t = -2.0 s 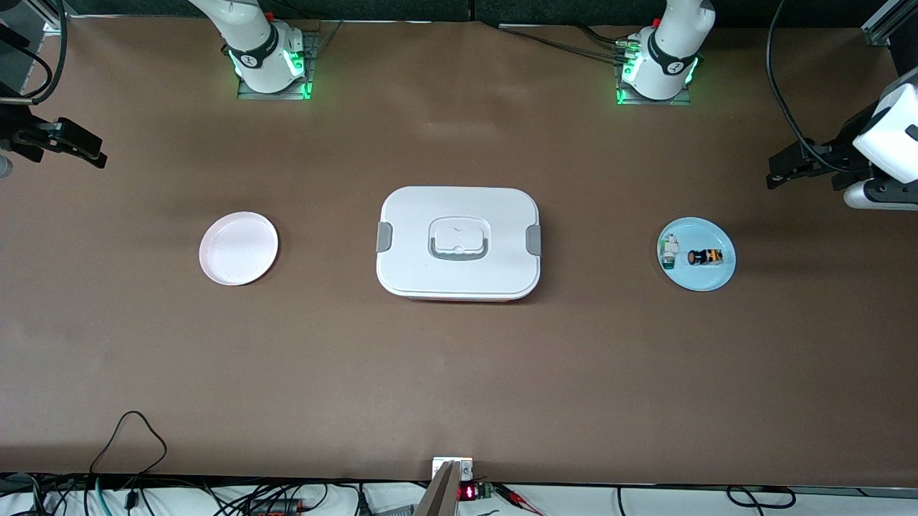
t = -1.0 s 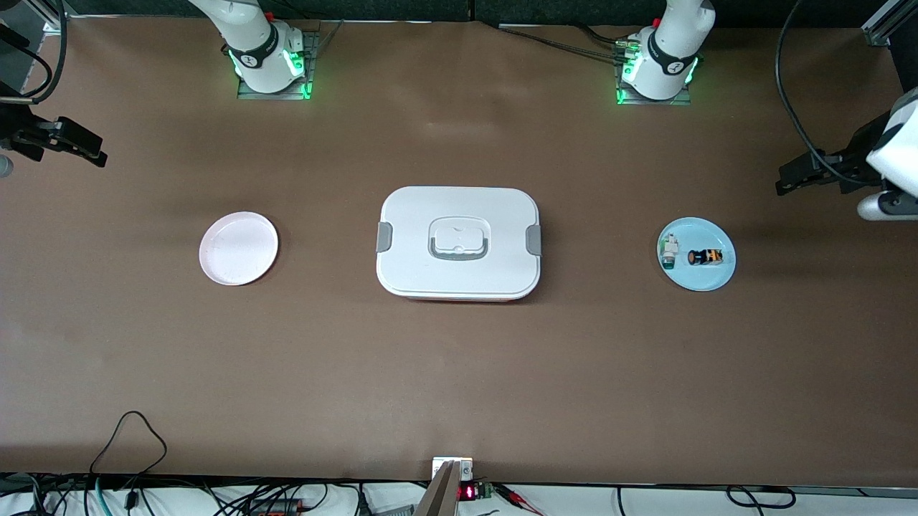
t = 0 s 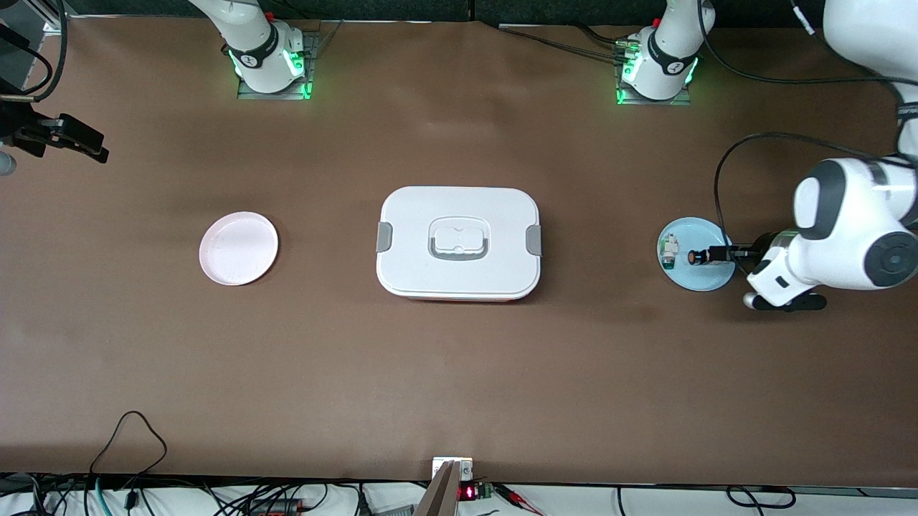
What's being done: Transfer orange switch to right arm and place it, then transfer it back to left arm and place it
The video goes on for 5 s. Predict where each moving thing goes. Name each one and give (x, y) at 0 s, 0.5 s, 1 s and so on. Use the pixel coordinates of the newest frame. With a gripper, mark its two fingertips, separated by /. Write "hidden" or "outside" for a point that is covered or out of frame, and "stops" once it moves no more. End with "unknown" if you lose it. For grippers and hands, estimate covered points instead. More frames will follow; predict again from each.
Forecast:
orange and black switch: (706, 257) (706, 257) (706, 257) (706, 257) (706, 257) (706, 257) (706, 257) (701, 248) (670, 223) (607, 189) (531, 156)
robot's left gripper: (714, 251)/(757, 250) (710, 255)/(748, 257) (701, 258)/(737, 259) (695, 257)/(730, 257) (693, 259)/(729, 256) (690, 257)/(725, 255) (691, 255)/(717, 253) (694, 250)/(721, 249) (660, 217)/(688, 208) (592, 184)/(618, 165) (515, 144)/(538, 111)
robot's right gripper: (45, 152)/(103, 158) (45, 152)/(104, 158) (47, 152)/(105, 158) (70, 165)/(126, 168) (88, 172)/(143, 174) (85, 174)/(140, 176) (101, 179)/(155, 180) (131, 188)/(181, 186) (185, 186)/(229, 178) (242, 198)/(270, 187) (284, 208)/(291, 192)

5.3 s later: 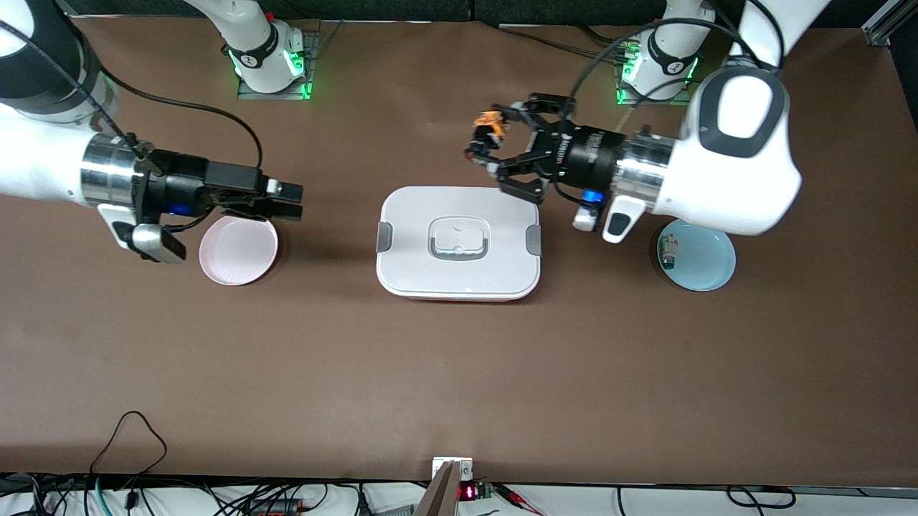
orange and black switch: (485, 136) (466, 149) (468, 152) (469, 152) (470, 154) stops
robot's left gripper: (475, 154)/(493, 112) (457, 172)/(470, 127) (458, 174)/(471, 128) (458, 174)/(471, 128) (462, 178)/(474, 131) stops
robot's right gripper: (302, 213)/(303, 196) (330, 209)/(319, 185) (366, 204)/(352, 179) (425, 210)/(419, 186) (453, 195)/(451, 170) (462, 187)/(461, 161) (476, 173)/(477, 145) (479, 171)/(479, 146) (481, 162)/(481, 148) stops

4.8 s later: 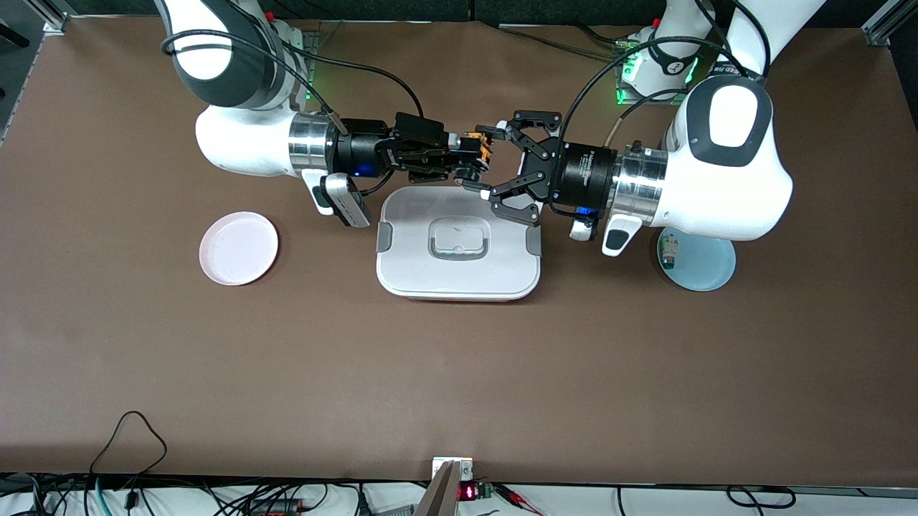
orange and black switch: (475, 156) (474, 158) (472, 161) (460, 171) (430, 189) (376, 223) (324, 237) (273, 248) (227, 258) (223, 255) (239, 250)
robot's left gripper: (463, 181)/(476, 133) (465, 184)/(477, 134) (466, 189)/(481, 126) (468, 192)/(483, 128) (493, 187)/(512, 127) (524, 163)/(559, 128) (591, 157)/(639, 140) (626, 158)/(679, 143) (644, 153)/(698, 141) (707, 163)/(763, 168) (734, 173)/(792, 180)
robot's right gripper: (480, 163)/(481, 148) (480, 164)/(480, 149) (476, 166)/(476, 154) (472, 169)/(472, 156) (432, 192)/(432, 180) (374, 227)/(379, 216) (304, 249)/(313, 238) (242, 256)/(254, 245) (209, 261)/(216, 247) (204, 264)/(208, 250) (226, 258)/(228, 244)

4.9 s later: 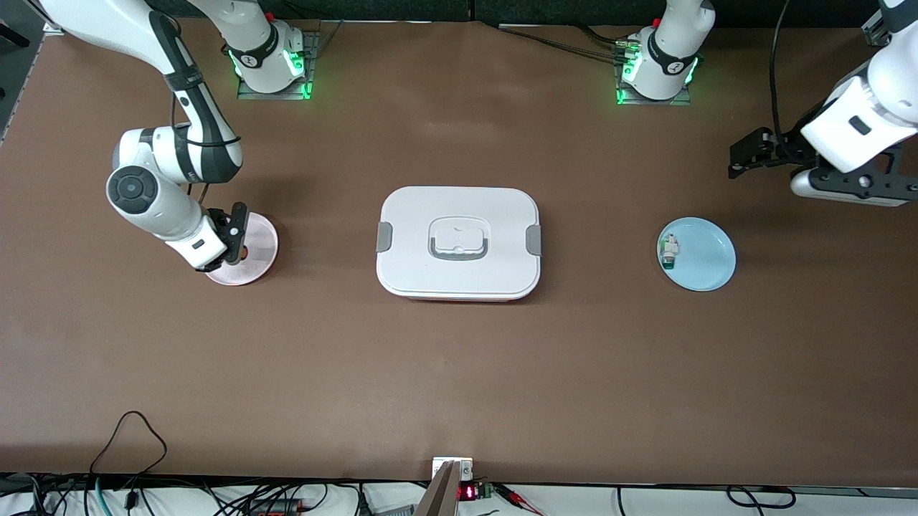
robot's right gripper: (224, 259)/(227, 245) (232, 256)/(234, 243) (230, 252)/(232, 239) (225, 253)/(226, 240) (225, 260)/(227, 238) (192, 282)/(212, 246) (173, 278)/(212, 249) (149, 248)/(194, 235) (92, 195)/(147, 187) (21, 186)/(79, 188) (33, 194)/(91, 199)

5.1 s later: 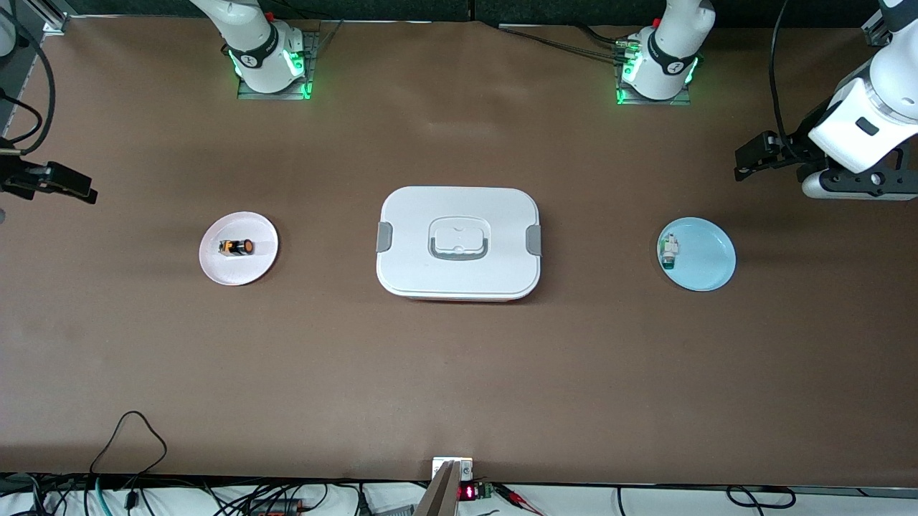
robot's right gripper: (36, 193)/(93, 197) (41, 173)/(98, 177) (43, 167)/(100, 173) (41, 166)/(98, 172) (40, 165)/(96, 171) (42, 163)/(99, 168) (63, 178)/(118, 182) (83, 198)/(135, 201) (119, 228)/(165, 230) (166, 243)/(207, 245) (195, 242)/(233, 242)

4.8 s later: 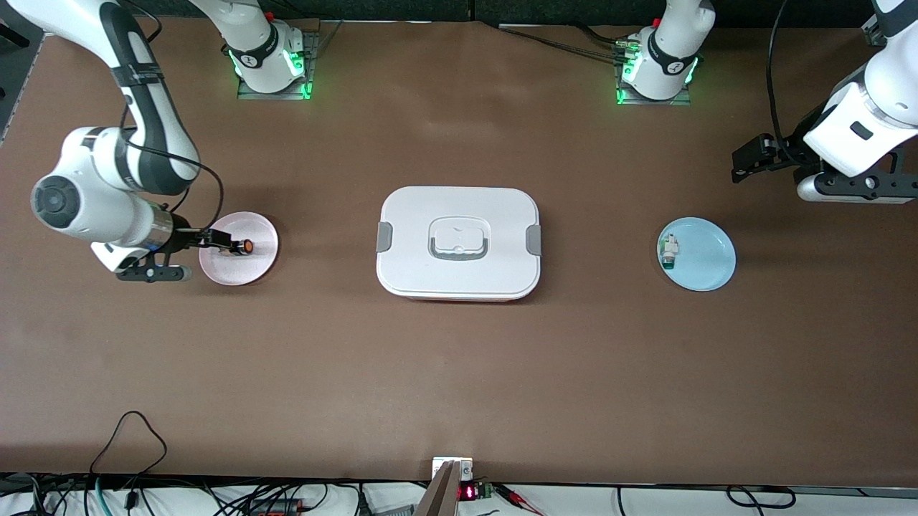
orange and black switch: (237, 247) (237, 247) (237, 247) (237, 247) (236, 248) (236, 249) (235, 251) (223, 255) (246, 240) (301, 220) (346, 218)
robot's right gripper: (187, 245)/(226, 245) (202, 244)/(239, 243) (209, 249)/(244, 248) (212, 248)/(247, 247) (215, 245)/(250, 243) (222, 246)/(248, 243) (221, 253)/(248, 249) (203, 261)/(235, 253) (223, 253)/(258, 234) (299, 237)/(323, 200) (351, 244)/(362, 199)

